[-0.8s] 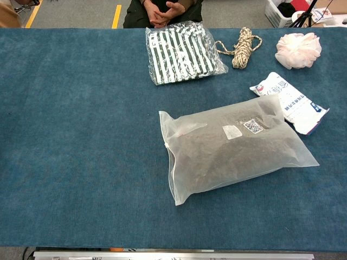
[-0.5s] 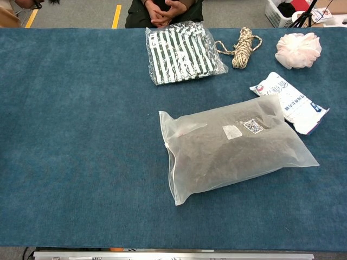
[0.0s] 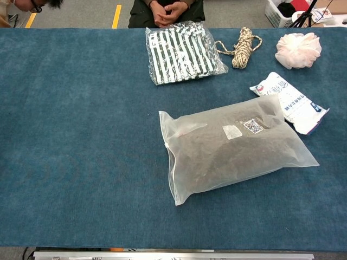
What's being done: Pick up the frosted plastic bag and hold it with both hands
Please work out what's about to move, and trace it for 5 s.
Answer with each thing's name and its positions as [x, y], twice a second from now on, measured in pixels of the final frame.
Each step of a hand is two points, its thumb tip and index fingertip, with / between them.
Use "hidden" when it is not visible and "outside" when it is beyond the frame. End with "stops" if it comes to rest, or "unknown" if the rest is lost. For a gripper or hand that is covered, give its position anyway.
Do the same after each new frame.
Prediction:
frosted plastic bag: [232, 146] [232, 146] [232, 146] [222, 142] [206, 128] [217, 111] [194, 75] [162, 52] [126, 43] [98, 42] [88, 46]
left robot hand: outside outside outside outside outside outside [1, 82]/[10, 23] [10, 85]/[23, 25] [31, 83]/[43, 22] [50, 79]/[42, 19] [60, 76]/[33, 21]
right robot hand: outside outside [292, 169]/[265, 114] [273, 155]/[249, 111] [256, 125]/[246, 112] [266, 95]/[255, 84] [250, 50]/[239, 40] [221, 22]/[209, 13] [187, 12]/[176, 5] [161, 11]/[151, 4] [145, 13]/[135, 6]
human hand on the right: [165, 8]/[158, 15] [167, 11]/[161, 16] [168, 12]/[162, 16] [168, 12]/[163, 17] [171, 10]/[163, 16] [171, 9]/[163, 15] [172, 12]/[164, 19] [174, 10]/[166, 18] outside outside outside

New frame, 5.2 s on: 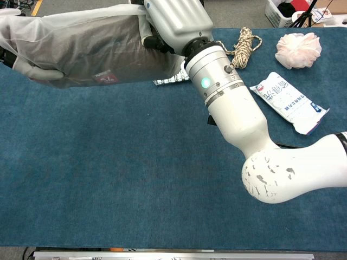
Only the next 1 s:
frosted plastic bag: [89, 49] [91, 53] [67, 52]
left robot hand: [62, 75]/[31, 22] [56, 69]/[30, 22] [37, 59]/[9, 15]
right robot hand: [142, 15]/[131, 8] [146, 21]/[133, 12] [163, 49]/[162, 2]

